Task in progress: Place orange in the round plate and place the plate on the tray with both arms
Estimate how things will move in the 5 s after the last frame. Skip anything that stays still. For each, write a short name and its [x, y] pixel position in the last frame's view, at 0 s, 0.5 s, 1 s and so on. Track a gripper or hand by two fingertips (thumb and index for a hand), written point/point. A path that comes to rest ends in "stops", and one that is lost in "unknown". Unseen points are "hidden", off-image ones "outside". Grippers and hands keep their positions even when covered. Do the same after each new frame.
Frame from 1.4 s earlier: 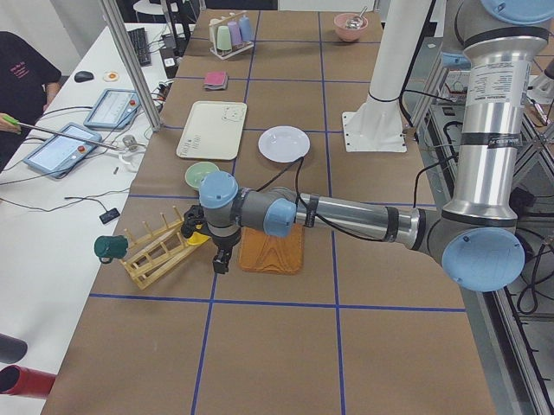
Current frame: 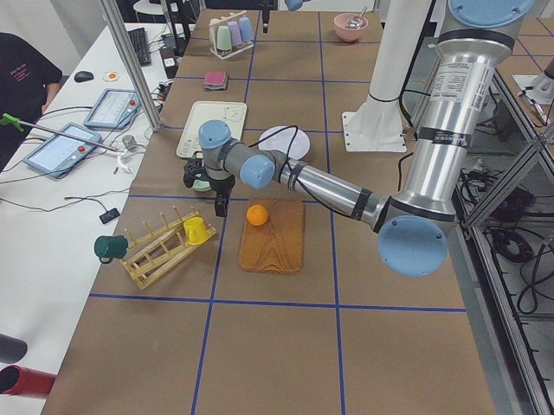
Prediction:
orange: [257, 215] [257, 215] [257, 215] [257, 215] [257, 213] [259, 201] [264, 170] [275, 144] [282, 144] stops
left gripper: [220, 216]/[222, 210] [230, 218]/[233, 212] [241, 221]/[243, 213] [248, 222]/[249, 213] [253, 222]/[254, 211] [259, 210]/[259, 198] [265, 179]/[265, 167] [278, 153]/[278, 142] [282, 151]/[282, 141] [281, 153]/[282, 144] [277, 152]/[278, 143]
right gripper: [264, 25]/[267, 26] [267, 42]/[272, 45] [270, 58]/[276, 65] [273, 65]/[279, 73] [276, 69]/[282, 77] [280, 76]/[285, 85] [286, 91]/[290, 99] [287, 107]/[291, 114] [285, 116]/[288, 123] [283, 123]/[286, 129] [283, 125]/[285, 130]
person's hand: outside outside outside outside outside outside outside [32, 108]/[33, 117] [27, 96]/[32, 102] [18, 77]/[26, 79] [13, 72]/[22, 75]

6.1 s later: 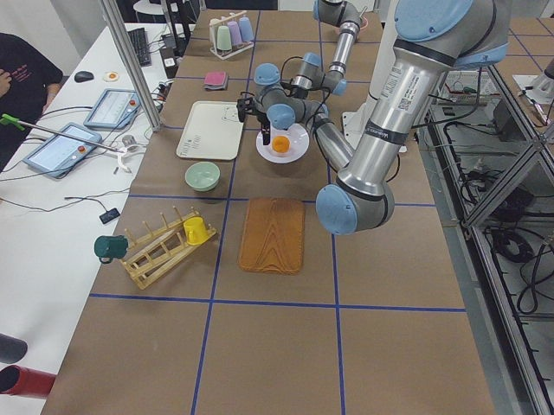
orange: [280, 144] [252, 134] [225, 126] [211, 126] [207, 126] stops
round white plate: [282, 143] [258, 130] [233, 121] [217, 122] stops
left gripper: [266, 145]/[267, 137] [254, 152]/[255, 144] [244, 158]/[245, 150] [240, 162]/[242, 154] [240, 163]/[242, 155] [238, 165]/[241, 158] [233, 188]/[236, 181] [230, 215]/[232, 208] [230, 251]/[233, 244] [233, 270]/[237, 262] [238, 276]/[242, 268]
right gripper: [282, 125]/[284, 129] [261, 113]/[263, 117] [240, 105]/[242, 108] [225, 105]/[227, 109] [223, 105]/[225, 109] [222, 101]/[225, 107] [239, 64]/[242, 69] [254, 35]/[257, 39] [264, 22]/[266, 25] [272, 16]/[274, 18] [279, 14]/[282, 16]
person's hand: [7, 74]/[11, 80] [5, 73]/[10, 79] [4, 73]/[8, 78] [3, 73]/[7, 78] [2, 74]/[6, 79] [2, 75]/[5, 80] [2, 75]/[6, 80] [3, 75]/[7, 81] [5, 75]/[10, 82] [9, 88]/[14, 95] [13, 109]/[20, 117]

